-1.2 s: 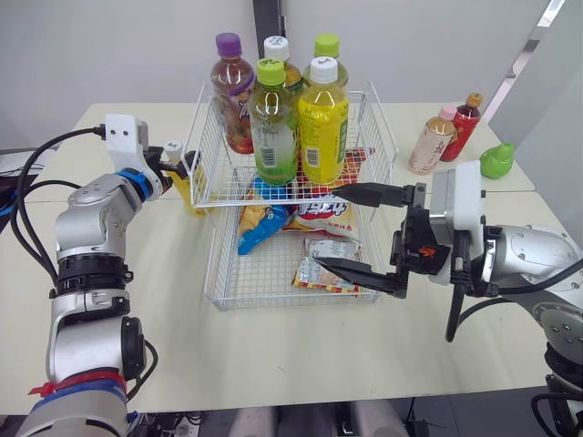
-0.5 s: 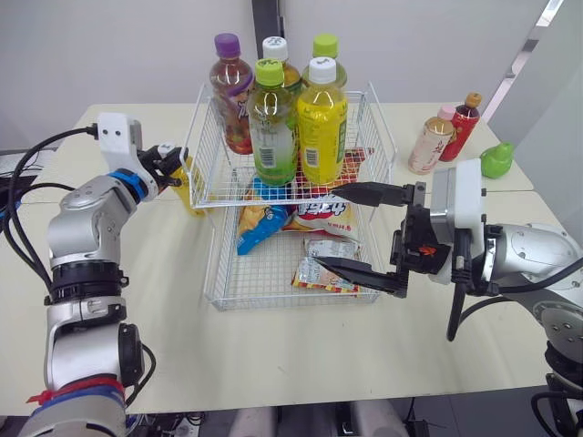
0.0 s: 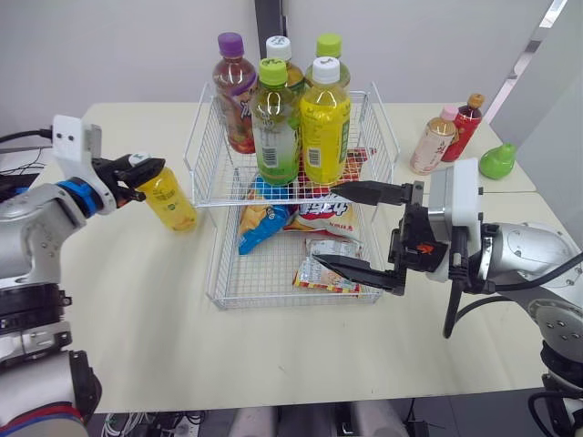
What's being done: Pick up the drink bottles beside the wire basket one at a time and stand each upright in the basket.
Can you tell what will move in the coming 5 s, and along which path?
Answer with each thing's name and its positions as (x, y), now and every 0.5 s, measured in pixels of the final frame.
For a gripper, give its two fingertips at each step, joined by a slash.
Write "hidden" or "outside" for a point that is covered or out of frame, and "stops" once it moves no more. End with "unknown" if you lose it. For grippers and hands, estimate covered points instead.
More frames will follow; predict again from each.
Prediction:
yellow juice bottle with white cap: (165, 196) (144, 191) (99, 132) (111, 53) (189, 73) (211, 111) (216, 119) (219, 123) (220, 123) (227, 124) (227, 124)
left gripper: (165, 161)/(146, 154) (147, 156)/(125, 146) (97, 106)/(71, 90) outside (188, 11)/(171, 7) (225, 63)/(207, 43) (233, 73)/(213, 50) (218, 73)/(195, 48) (137, 82)/(101, 54) (87, 163)/(26, 145) (120, 208)/(21, 200)
right gripper: (329, 189)/(311, 255) (331, 191)/(311, 255) (351, 170)/(334, 234) (350, 175)/(337, 239) (355, 174)/(339, 235) (366, 155)/(344, 216) (365, 157)/(342, 219) (367, 160)/(343, 224) (401, 144)/(375, 207) (483, 94)/(448, 143) (484, 154)/(447, 183)

